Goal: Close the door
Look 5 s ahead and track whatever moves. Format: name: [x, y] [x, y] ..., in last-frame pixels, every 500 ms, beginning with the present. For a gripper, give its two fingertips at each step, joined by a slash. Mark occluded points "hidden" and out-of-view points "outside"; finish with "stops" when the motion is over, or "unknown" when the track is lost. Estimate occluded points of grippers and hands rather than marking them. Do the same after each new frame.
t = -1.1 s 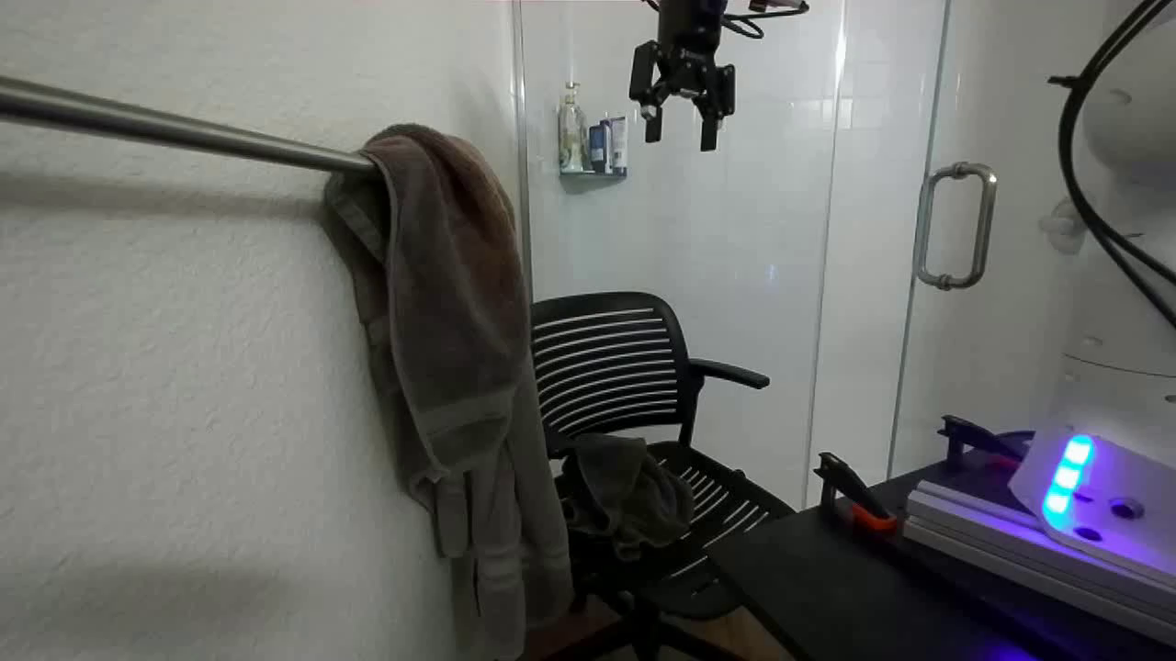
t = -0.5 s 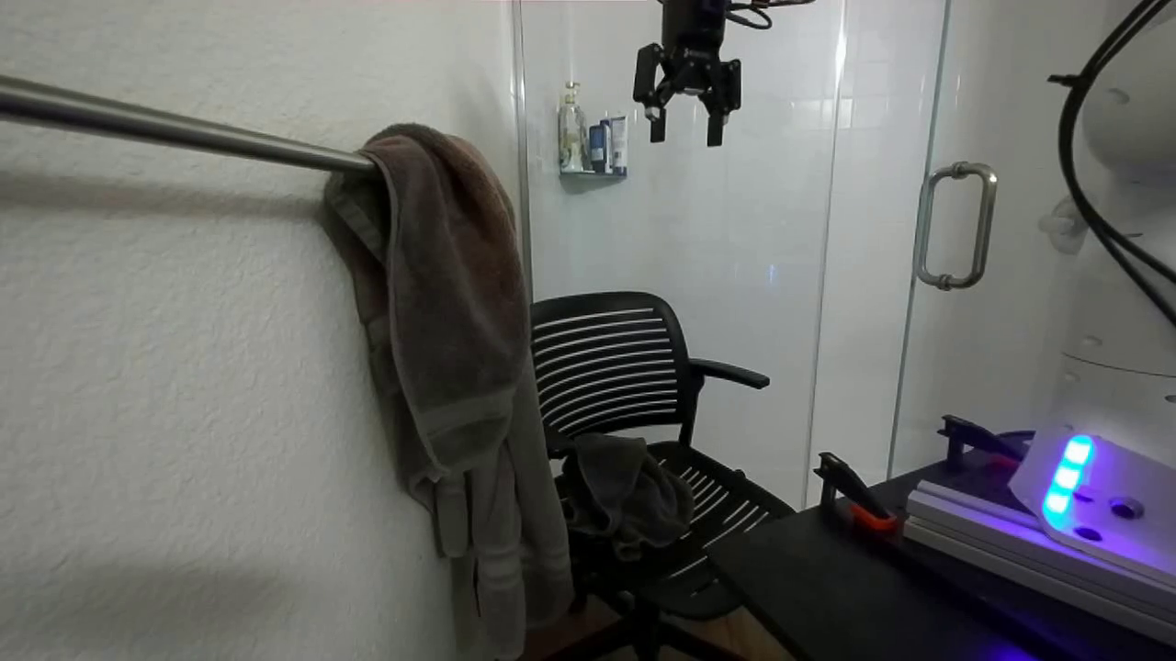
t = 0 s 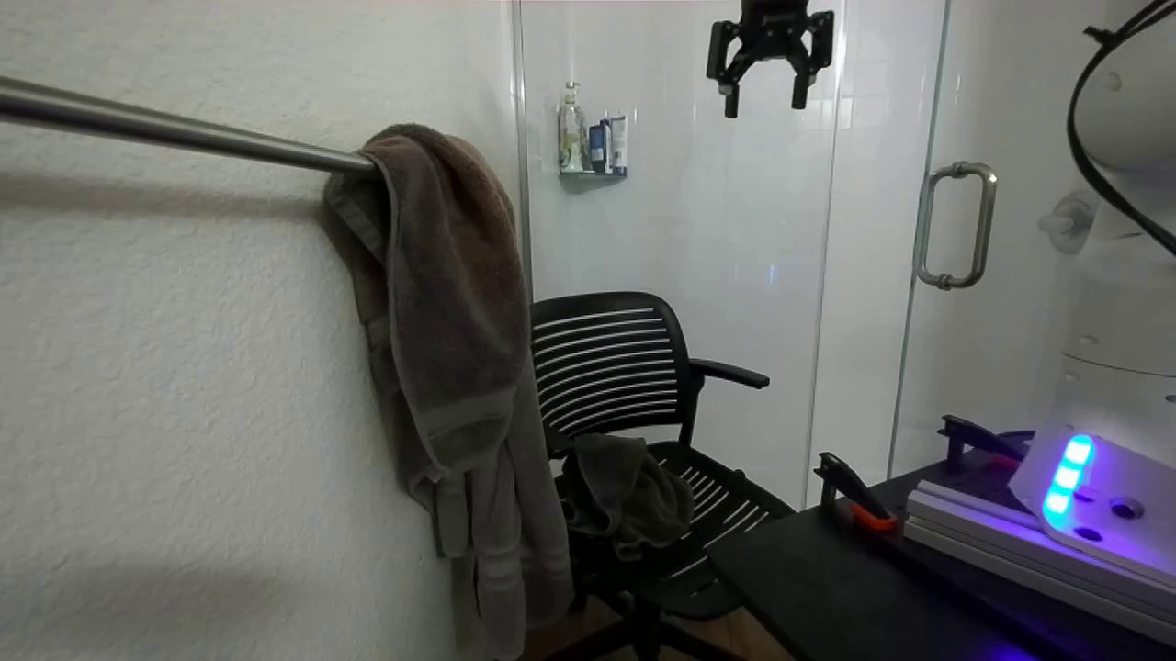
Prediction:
black robot gripper: [731, 116]/[797, 108] [802, 88]/[878, 73] [873, 61]/[959, 37] [1016, 12]/[1111, 2] [1021, 13]/[1108, 14] [1020, 27]/[1099, 35] [1028, 59]/[1099, 69] [1030, 89]/[1094, 99] [1018, 105]/[1079, 114] [1008, 112]/[1066, 121] [999, 113]/[1055, 122]

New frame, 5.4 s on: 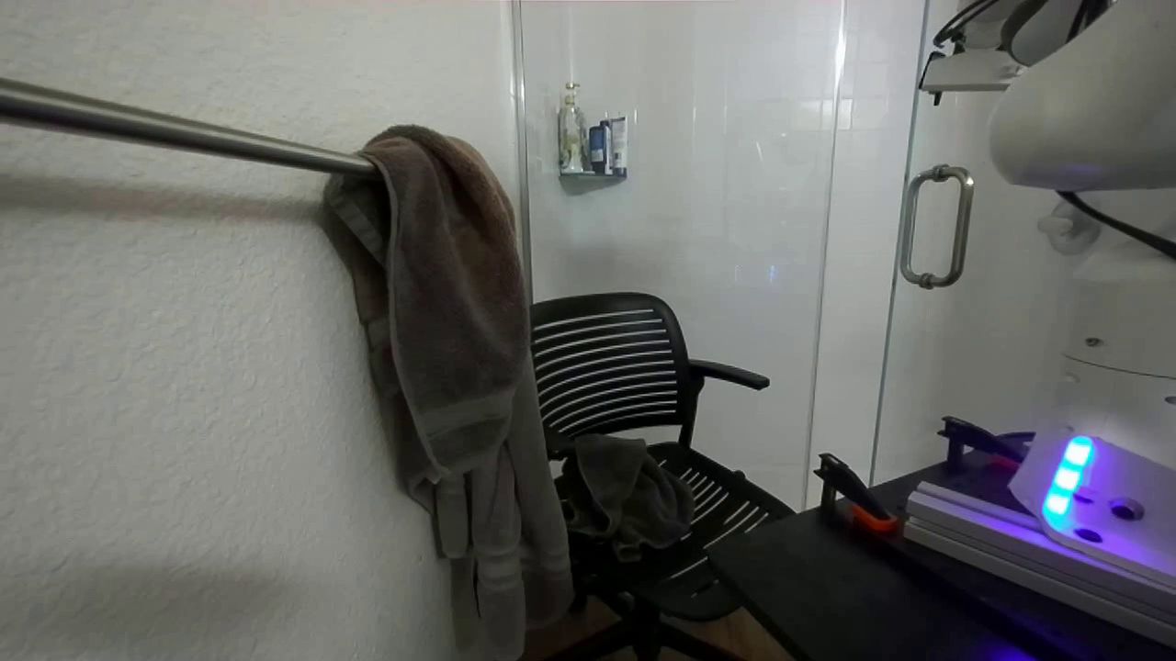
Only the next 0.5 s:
black robot gripper: [992, 114]/[1046, 123] [959, 125]/[1014, 133]

